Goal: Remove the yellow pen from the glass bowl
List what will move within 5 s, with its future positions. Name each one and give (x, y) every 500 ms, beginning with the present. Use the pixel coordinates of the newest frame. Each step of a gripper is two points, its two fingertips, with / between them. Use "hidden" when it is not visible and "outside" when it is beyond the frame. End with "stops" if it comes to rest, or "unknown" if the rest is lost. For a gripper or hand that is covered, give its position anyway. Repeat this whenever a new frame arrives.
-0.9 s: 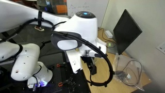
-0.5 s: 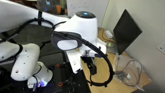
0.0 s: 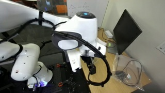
yellow pen: hidden (90, 60) (90, 60) (90, 60) (90, 60) (90, 60) (90, 60) (90, 60) (91, 60) (92, 58) (92, 52)
gripper: (92, 73)/(86, 62) (88, 64)/(87, 56) (88, 59)/(91, 53) (88, 56)/(92, 52) (88, 56)/(92, 52) (87, 58)/(93, 55) (88, 57)/(94, 55) (89, 57)/(93, 56) (90, 58)/(92, 57) (92, 57)/(93, 56) (90, 50)/(91, 50)

